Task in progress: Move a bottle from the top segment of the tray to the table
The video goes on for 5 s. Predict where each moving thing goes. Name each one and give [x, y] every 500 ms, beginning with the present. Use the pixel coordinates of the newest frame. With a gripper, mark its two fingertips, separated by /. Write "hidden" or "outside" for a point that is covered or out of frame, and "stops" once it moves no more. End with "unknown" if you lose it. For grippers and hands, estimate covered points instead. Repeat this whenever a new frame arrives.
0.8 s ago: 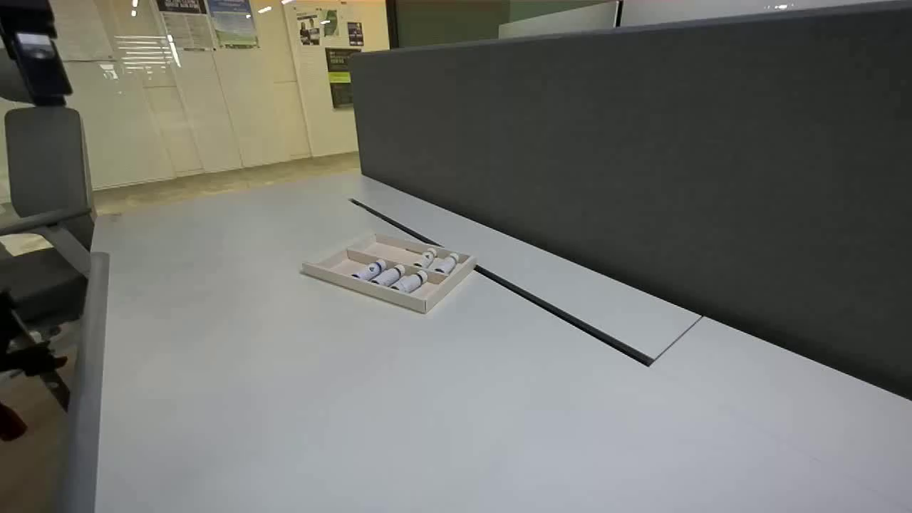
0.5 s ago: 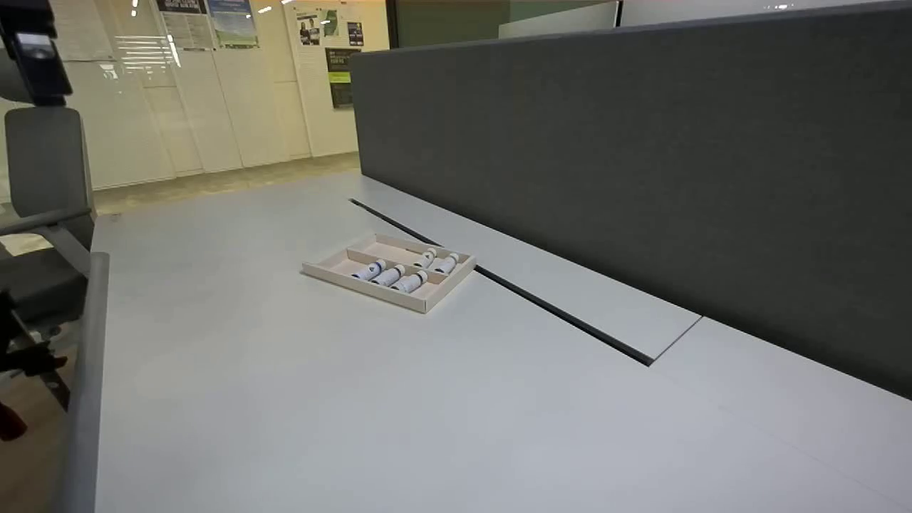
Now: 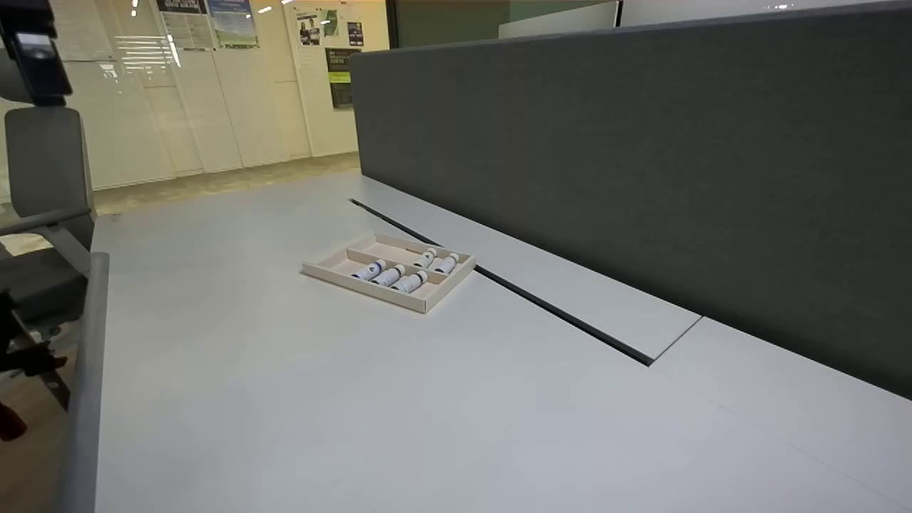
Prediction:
black robot gripper: [43, 100]/[51, 105] [161, 99]/[188, 93] [270, 99]/[313, 85] [321, 108]/[365, 102] [371, 116]/[417, 119] [394, 129]/[439, 135] [406, 144]/[450, 149] [408, 174]/[450, 180] [403, 210]/[445, 217] [400, 231]/[442, 238] [396, 244]/[438, 252]

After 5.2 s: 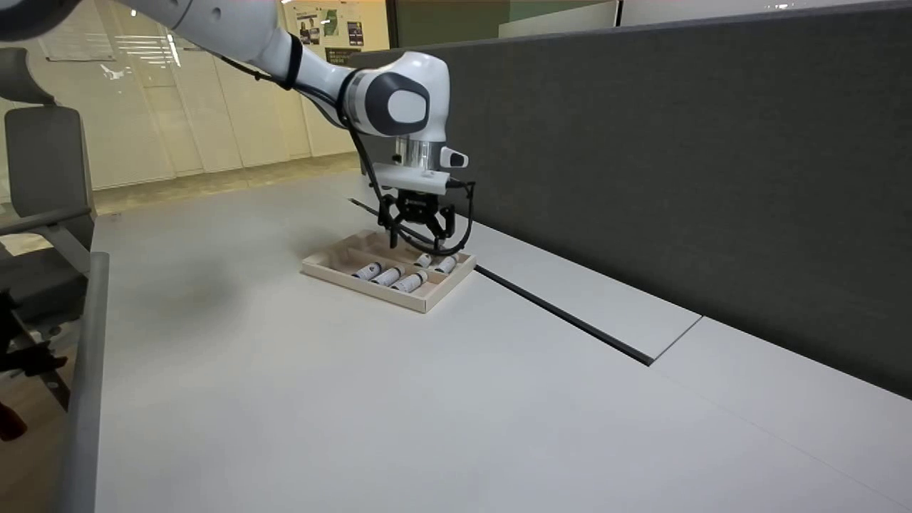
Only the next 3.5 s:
small white bottle: [425, 261] [418, 258] [436, 248] [455, 237] [475, 227] [466, 268] [459, 304] [460, 305]
black robot gripper: [393, 248]/[436, 256] [405, 256]/[425, 260] [427, 246]/[444, 250] [448, 234]/[464, 238] [470, 222]/[484, 227] [463, 263]/[477, 268] [458, 293]/[474, 299] [465, 257]/[498, 264]

